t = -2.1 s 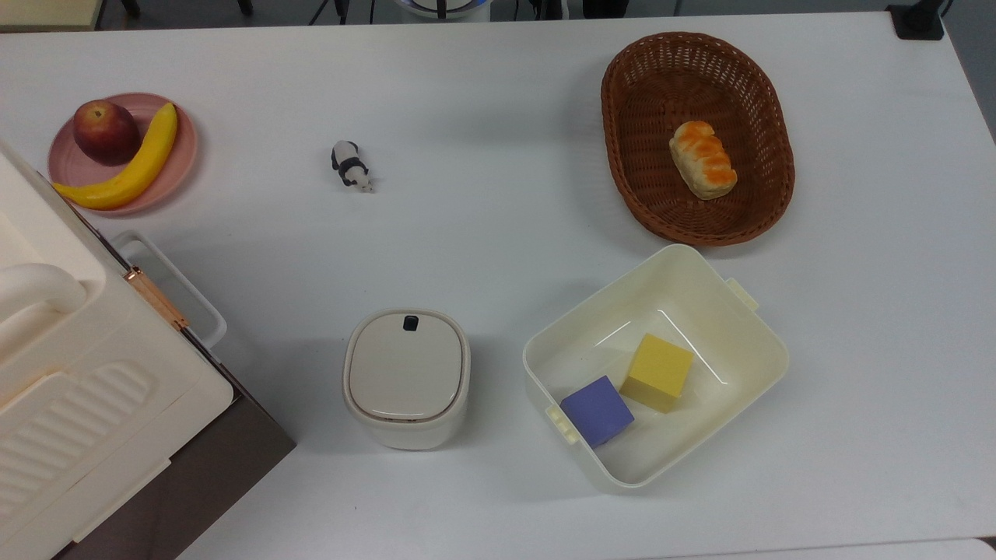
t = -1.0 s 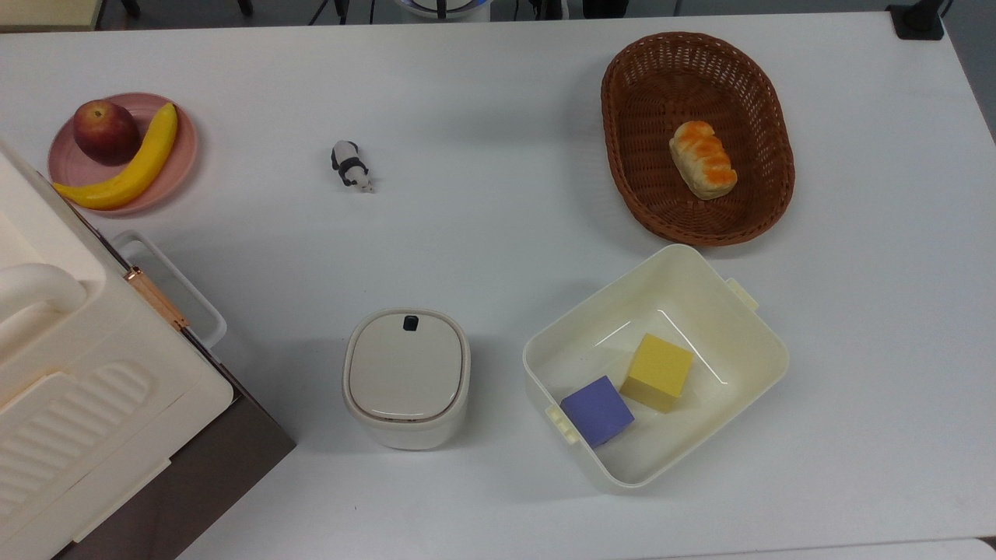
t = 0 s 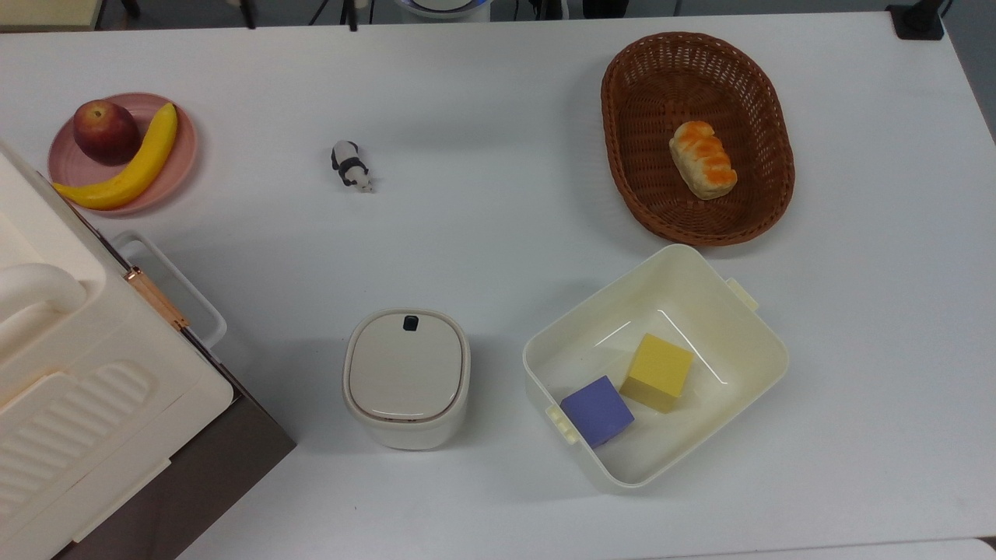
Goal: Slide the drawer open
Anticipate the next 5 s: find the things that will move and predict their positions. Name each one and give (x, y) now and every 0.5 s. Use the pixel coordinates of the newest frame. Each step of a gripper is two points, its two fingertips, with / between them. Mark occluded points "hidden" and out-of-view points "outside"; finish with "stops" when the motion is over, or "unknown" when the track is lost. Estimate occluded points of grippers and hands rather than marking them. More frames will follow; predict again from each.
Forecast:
gripper: (253, 25)/(346, 26) (204, 85)/(290, 62) (168, 184)/(251, 159) (161, 212)/(242, 187) (160, 229)/(241, 204) (141, 231)/(223, 207) (139, 238)/(217, 207) (152, 248)/(226, 215) (140, 247)/(217, 215) (144, 251)/(220, 219) (151, 261)/(226, 227)

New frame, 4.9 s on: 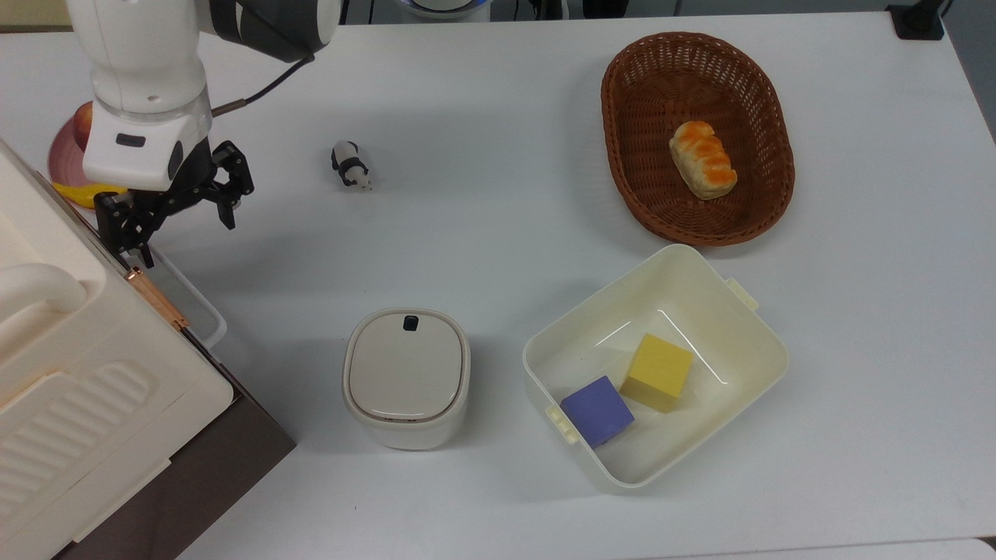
gripper: (151, 259)/(226, 226) (152, 264)/(227, 230) (154, 265)/(227, 231) (163, 264)/(217, 240) (157, 266)/(215, 240) (161, 265)/(212, 243) (165, 264)/(206, 247) (174, 261)/(193, 253) stops

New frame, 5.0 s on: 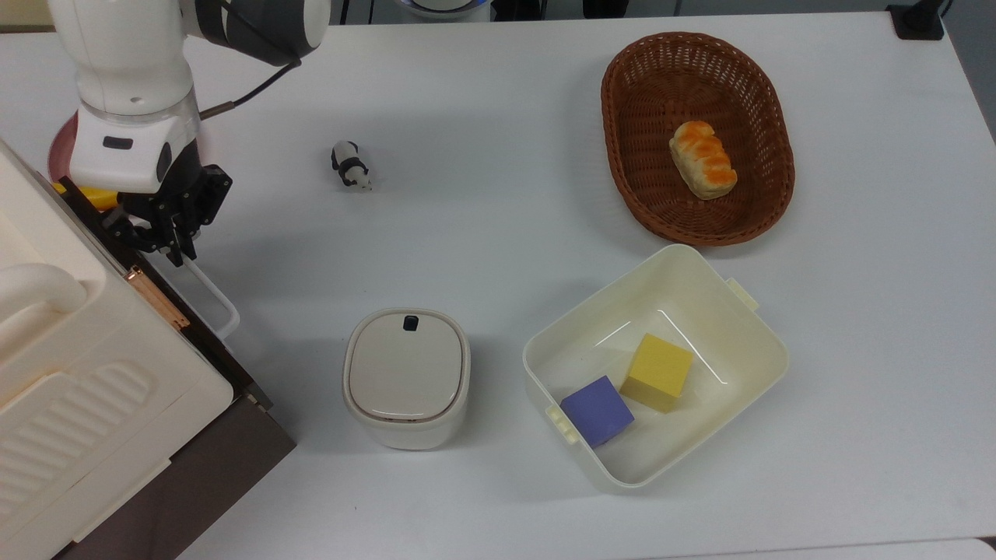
wooden drawer with white handle: (109, 334) (112, 331) (119, 328) (129, 319) (140, 307) (144, 302) (156, 295) (166, 291) (170, 291) (175, 288) (180, 284)
gripper: (179, 259)/(187, 255) (182, 257)/(190, 253) (188, 253)/(196, 249) (199, 245)/(207, 241) (208, 230)/(216, 225) (210, 227)/(218, 223) (224, 220)/(232, 216) (237, 217)/(244, 213) (241, 218)/(248, 213) (246, 216)/(253, 212) (253, 212)/(259, 208)

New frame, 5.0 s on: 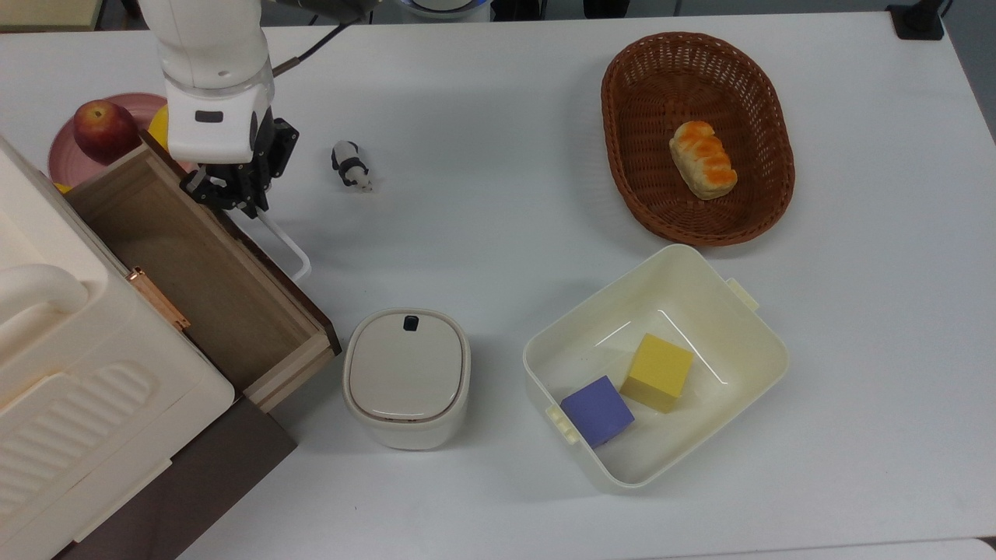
gripper: (253, 212)/(260, 208) (253, 213)/(261, 208) (264, 221)/(285, 206) (265, 220)/(286, 206) (264, 215)/(279, 205) (260, 207)/(276, 197) (290, 96)/(335, 81) (336, 73)/(422, 77) (305, 55)/(394, 65) (335, 57)/(422, 66) (342, 60)/(430, 67)

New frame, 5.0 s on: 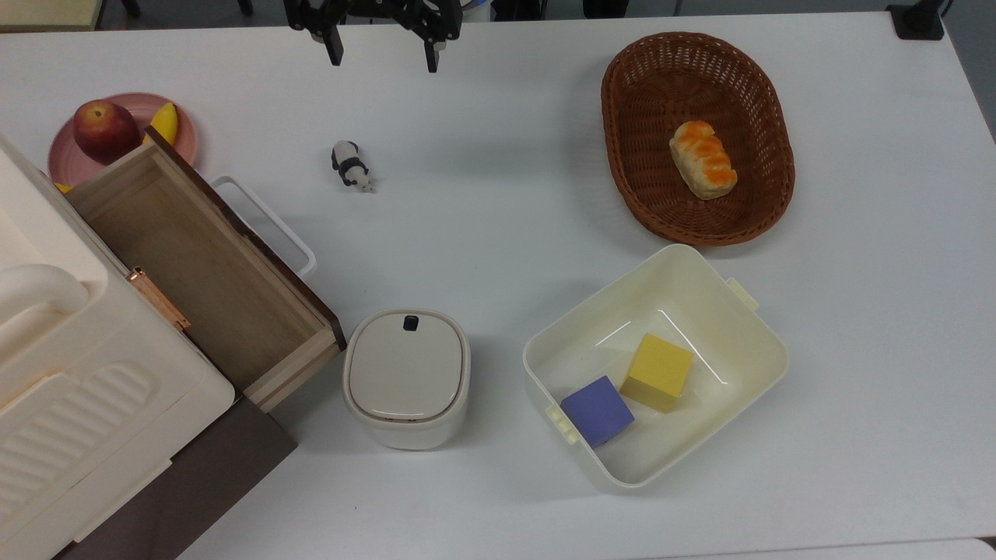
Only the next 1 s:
gripper: (342, 60)/(429, 67) (342, 59)/(430, 66) (368, 45)/(456, 48)

